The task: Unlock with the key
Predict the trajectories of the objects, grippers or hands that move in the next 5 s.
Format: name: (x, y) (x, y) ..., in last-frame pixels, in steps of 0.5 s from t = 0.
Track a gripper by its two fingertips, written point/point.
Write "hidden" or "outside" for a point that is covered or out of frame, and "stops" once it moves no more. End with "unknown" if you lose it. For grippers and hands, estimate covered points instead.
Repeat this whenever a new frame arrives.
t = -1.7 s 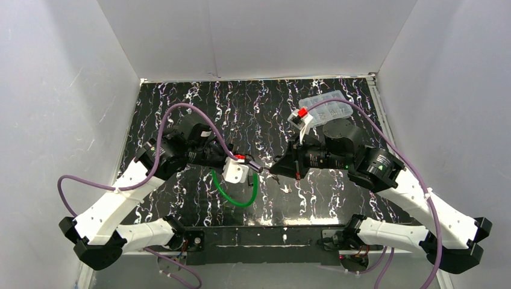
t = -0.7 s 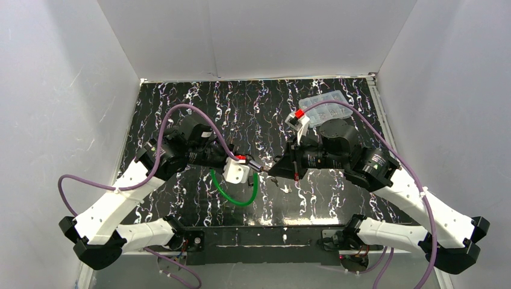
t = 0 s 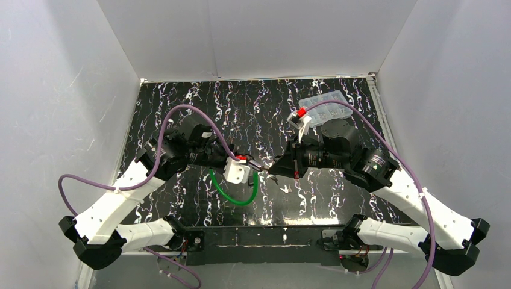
green cable lock: (236, 179) (235, 177) (234, 175) (234, 174) (235, 173) (234, 171) (234, 171) (233, 170) (232, 169) (230, 168) (237, 173)
small metal keys on ring: (270, 174) (269, 171) (269, 168) (269, 168) (270, 168) (268, 169) (267, 168) (266, 167) (264, 166) (263, 164) (278, 189)
robot's right gripper: (269, 169)/(269, 169) (267, 166)/(267, 166) (268, 163)/(268, 163) (269, 162)/(269, 162) (268, 161)/(268, 161) (266, 168)/(266, 168) (267, 160)/(267, 160) (265, 164)/(265, 164) (262, 162)/(262, 162) (260, 158)/(260, 158) (258, 152)/(259, 152)

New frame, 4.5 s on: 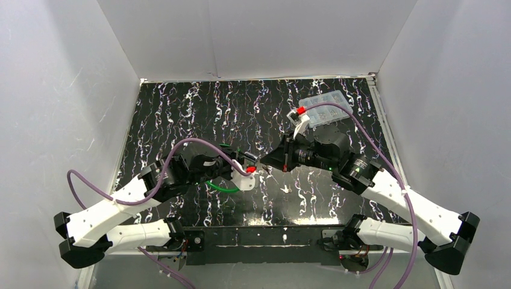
green cable lock: (230, 168) (237, 173) (245, 178) (252, 183) (229, 184) (231, 183) (234, 182) (230, 187) (226, 194) (222, 200) (221, 201)
small metal keys on ring: (263, 164) (278, 189) (294, 213) (309, 237) stops
robot's left gripper: (239, 150)/(238, 151) (240, 148)/(240, 150) (261, 156)/(261, 158) (258, 159)/(258, 161) (237, 160)/(237, 161) (240, 159)/(240, 160) (241, 156)/(241, 158) (239, 163)/(239, 165) (239, 167)/(239, 169) (238, 173)/(238, 174) (238, 169)/(237, 177)
robot's right gripper: (260, 159)/(260, 159) (258, 152)/(259, 152) (257, 148)/(262, 146) (276, 153)/(283, 151) (301, 209)/(310, 210) (308, 237)/(315, 238) (305, 237)/(311, 238) (300, 233)/(306, 233) (306, 234)/(311, 234) (309, 235)/(315, 235) (310, 236)/(310, 236)

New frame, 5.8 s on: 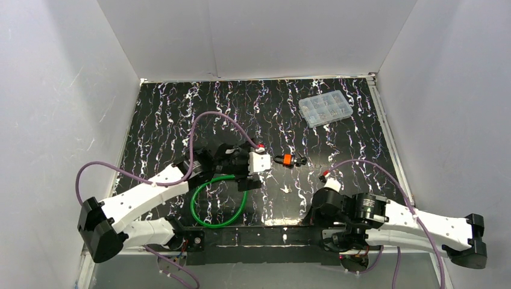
small metal keys on ring: hidden hidden hidden (292, 184) (287, 186) (281, 186) (272, 184) hidden (276, 183) (276, 184) (274, 187)
robot's left gripper: (260, 157)/(262, 184) (282, 181)/(279, 205) (288, 182)/(286, 203) (290, 184)/(290, 192) (290, 185)/(290, 186) (278, 184)/(278, 185) (270, 183)/(270, 184) (269, 185)/(268, 186) (271, 177)/(269, 185) (270, 179)/(269, 182) (268, 186)/(267, 187)
robot's right gripper: (305, 221)/(305, 221) (301, 196)/(301, 196) (299, 186)/(299, 186) (295, 181)/(295, 181) (296, 181)/(297, 181) (298, 174)/(308, 171) (273, 181)/(281, 172) (268, 182)/(271, 178) (273, 179)/(273, 179) (276, 178)/(276, 178) (273, 182)/(273, 182)

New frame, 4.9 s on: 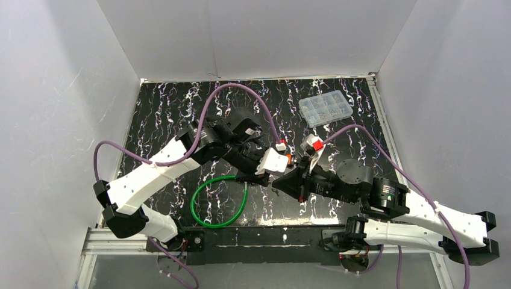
small metal keys on ring: (274, 187) (273, 187) (271, 183) (272, 182) (273, 182) (273, 182) (279, 185) (286, 188) (292, 190) (295, 185) (297, 182)
robot's left gripper: (268, 185)/(268, 186) (267, 186)/(267, 187) (268, 184)/(268, 185) (269, 183)/(269, 184) (270, 182)/(270, 183) (270, 182)/(270, 183) (272, 168)/(267, 193) (234, 157)/(237, 181) (233, 163)/(235, 181) (234, 166)/(236, 184) (239, 174)/(239, 176)
robot's right gripper: (273, 182)/(273, 182) (272, 185)/(277, 177) (270, 184)/(273, 178) (271, 182)/(272, 181) (273, 181)/(277, 174) (273, 179)/(275, 176) (274, 180)/(274, 180) (288, 189)/(288, 189) (292, 182)/(292, 182) (295, 177)/(295, 177) (297, 177)/(297, 177)

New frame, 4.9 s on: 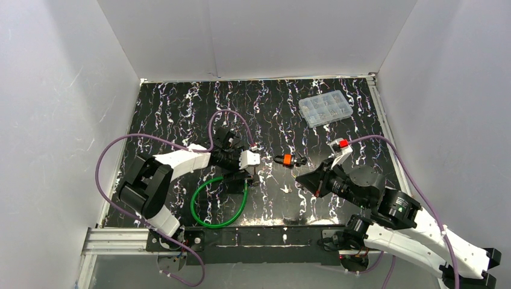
green cable lock: (220, 201) (218, 195) (217, 185) (216, 176) (220, 170) (223, 164) stops
small metal keys on ring: (297, 182) (293, 180) (282, 174) (271, 170) (267, 161) (263, 152) (262, 151) (261, 150) (260, 148) (259, 146) (257, 144)
robot's left gripper: (239, 166)/(239, 181) (240, 164)/(239, 167) (230, 155)/(230, 159) (233, 150)/(233, 154) (236, 139)/(236, 143) (240, 138)/(240, 142) (241, 136)/(241, 139) stops
robot's right gripper: (297, 177)/(297, 177) (295, 175)/(295, 175) (277, 164)/(277, 164) (268, 165)/(268, 165) (266, 152)/(266, 152) (263, 150)/(263, 150) (262, 149)/(262, 149) (263, 147)/(263, 147) (262, 145)/(262, 145) stops

